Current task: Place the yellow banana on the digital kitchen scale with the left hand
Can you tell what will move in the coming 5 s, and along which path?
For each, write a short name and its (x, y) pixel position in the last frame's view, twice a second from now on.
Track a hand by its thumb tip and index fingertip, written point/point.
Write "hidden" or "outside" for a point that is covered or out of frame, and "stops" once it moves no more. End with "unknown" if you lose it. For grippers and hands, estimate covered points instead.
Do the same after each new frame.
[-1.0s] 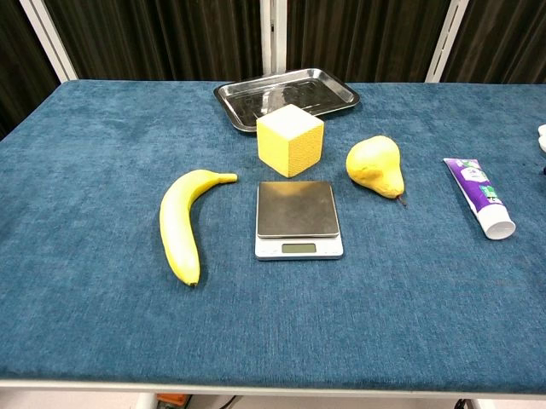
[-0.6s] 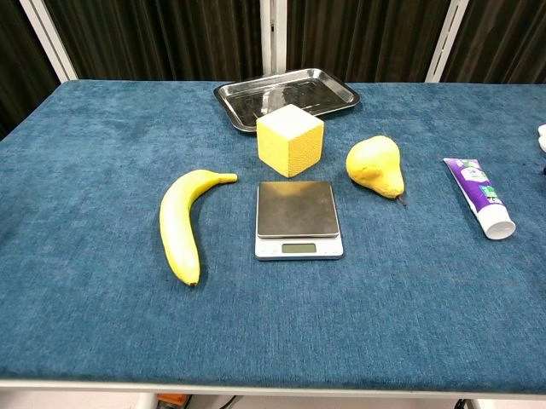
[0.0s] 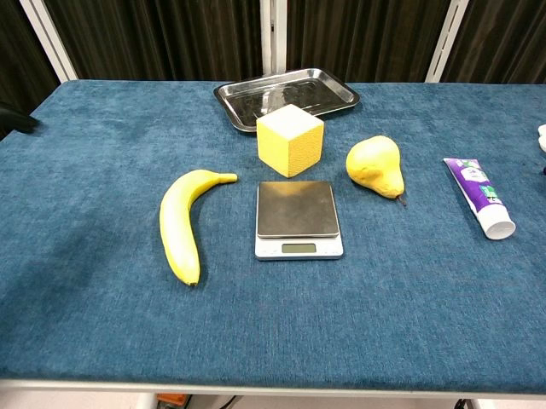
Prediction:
left robot hand: (38, 124)/(55, 0) (111, 312)/(200, 196) (179, 330)/(258, 219) (204, 320)/(271, 224) (213, 314)/(278, 222) (218, 314)/(280, 226) (225, 315)/(284, 231) (220, 315)/(283, 227) (219, 265)/(278, 166) (200, 233)/(241, 135) (188, 225)/(207, 139)

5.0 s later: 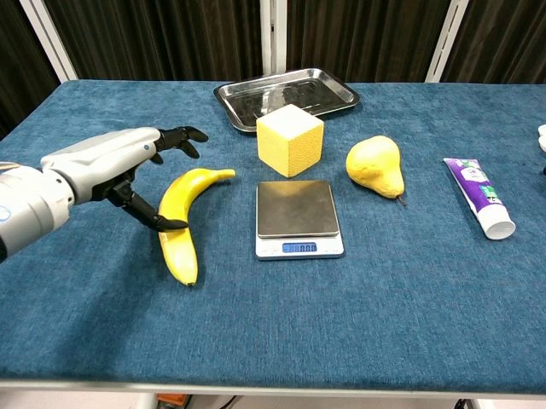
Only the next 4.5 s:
yellow banana: (183, 216) (184, 217) (167, 218) (154, 222) (205, 207) (290, 190) (317, 186) (330, 194) (328, 199) (328, 199)
left robot hand: (188, 225)/(207, 139) (220, 220)/(220, 140) (189, 234)/(193, 155) (172, 228)/(180, 184) (226, 214)/(236, 173) (306, 202)/(324, 161) (332, 198)/(351, 157) (336, 194)/(358, 152) (223, 164)/(245, 103) (72, 128)/(89, 47)

